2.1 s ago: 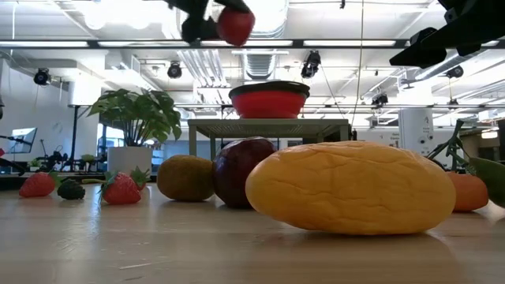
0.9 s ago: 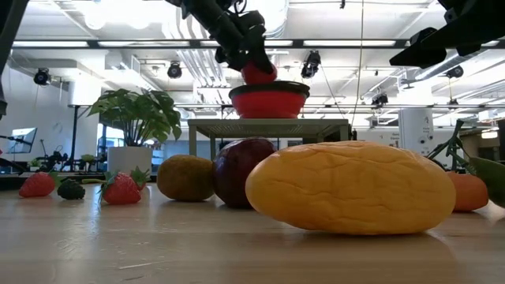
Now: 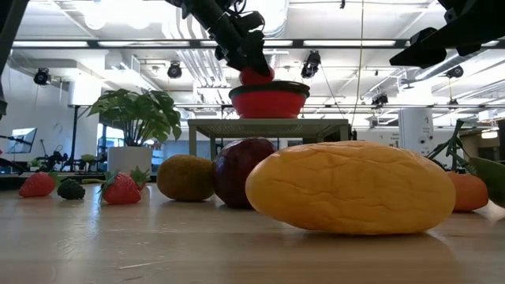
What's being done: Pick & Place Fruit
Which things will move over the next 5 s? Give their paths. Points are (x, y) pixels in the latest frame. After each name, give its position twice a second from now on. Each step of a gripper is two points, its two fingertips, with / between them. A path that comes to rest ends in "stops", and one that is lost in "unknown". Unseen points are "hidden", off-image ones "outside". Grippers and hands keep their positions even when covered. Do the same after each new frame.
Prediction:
bright red apple: (256, 77) (252, 94) stops
brown kiwi: (186, 178) (186, 178) (186, 178) (186, 178) (186, 178) (186, 178) (185, 178) (183, 178) (201, 148) (248, 72) (274, 31)
robot's left gripper: (252, 73)/(265, 73) (252, 72)/(267, 71) (256, 54)/(269, 49) (232, 64)/(236, 54) (216, 106)/(193, 109) (198, 149)/(172, 158) (195, 170)/(169, 181) (196, 171)/(175, 180) (192, 156)/(176, 161) (255, 55)/(255, 61) (267, 27)/(275, 30)

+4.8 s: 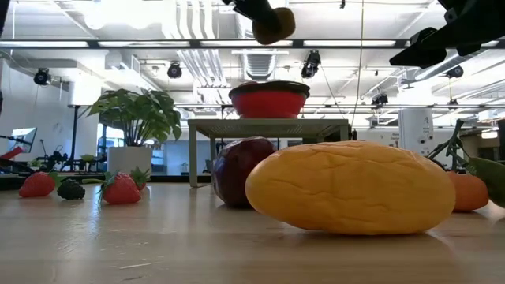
brown kiwi: (274, 26) (275, 39) (278, 53) (281, 67) (284, 81) hidden hidden hidden hidden hidden hidden
robot's left gripper: (267, 26)/(273, 29) (268, 39)/(277, 40) (274, 58)/(284, 60) (276, 65)/(285, 68) (275, 75)/(284, 82) (266, 55)/(277, 68) (265, 11)/outside (243, 4)/outside (228, 15)/outside (210, 60)/(178, 29) (205, 100)/(170, 81)
robot's right gripper: (422, 46)/(391, 63) (422, 46)/(391, 63) (422, 46)/(391, 63) (421, 46)/(391, 63) (421, 46)/(391, 63) (422, 46)/(391, 63) (422, 46)/(391, 63) (416, 32)/(387, 54) outside outside/(338, 17) outside/(337, 31)

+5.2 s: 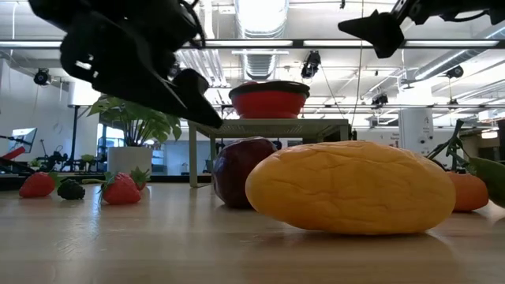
dark red apple: (246, 173) (246, 173) (250, 172) (252, 171) (246, 173) (244, 160) (242, 108) (241, 52) (243, 40) (246, 37) (248, 37)
robot's left gripper: (216, 122)/(181, 111) (235, 130)/(197, 126) (243, 151)/(204, 165) (259, 167)/(220, 189) (253, 174)/(215, 194) (248, 177)/(219, 192) (240, 119)/(224, 115) (238, 65)/(225, 51) (241, 62)/(233, 52) (245, 53)/(238, 42) (251, 40)/(247, 28)

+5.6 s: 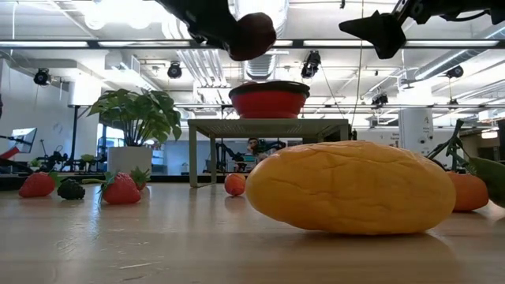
dark red apple: (251, 36) (249, 27) (248, 42) (258, 72) (260, 84) hidden hidden hidden hidden hidden hidden
robot's left gripper: (244, 51)/(248, 45) (242, 37)/(250, 33) (241, 50)/(249, 46) (252, 77)/(259, 76) (250, 85)/(256, 87) (253, 87)/(258, 90) (251, 83)/(255, 89) (241, 48)/(248, 52) (244, 22)/(247, 9) (237, 13)/outside (213, 6)/outside
robot's right gripper: outside/(340, 27) outside/(337, 36) (337, 11)/(336, 49) (332, 44)/(339, 68) (332, 51)/(340, 74) (332, 51)/(340, 74) (332, 52)/(340, 74) (332, 52)/(340, 74) (343, 7)/(333, 39) outside/(345, 36) outside/(342, 43)

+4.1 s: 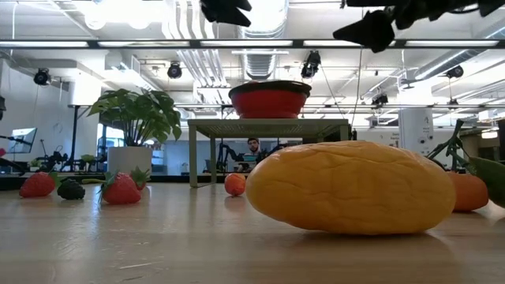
robot's left gripper: (246, 23)/(247, 8) (230, 13)/outside (211, 6)/outside stops
robot's right gripper: (346, 5)/(334, 36) outside/(348, 32) outside/(339, 51) (431, 113)/(348, 138) (427, 243)/(341, 211) (412, 229)/(346, 200) (397, 221)/(359, 204) (400, 224)/(339, 192) (398, 193)/(337, 172) (380, 82)/(353, 80) (416, 88)/(404, 98)

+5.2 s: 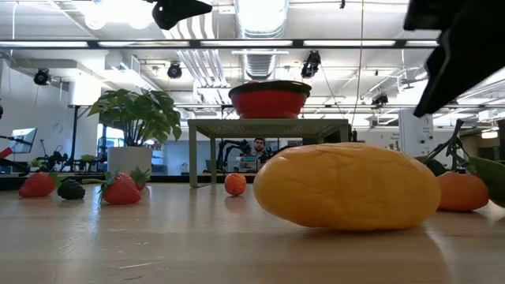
dark green avocado: (422, 177) (422, 177) (422, 177) (422, 177) (419, 175) (398, 141) (342, 54) (310, 43) (292, 69) hidden hidden
robot's right gripper: (426, 113)/(417, 117) (419, 151)/(419, 146) (413, 178)/(415, 173) (412, 178)/(413, 175) (410, 174)/(409, 170) (393, 139)/(388, 141) (338, 49)/(338, 58) (300, 35)/(305, 42) (284, 67)/(292, 70) (278, 86)/(287, 88) (274, 87)/(285, 90)

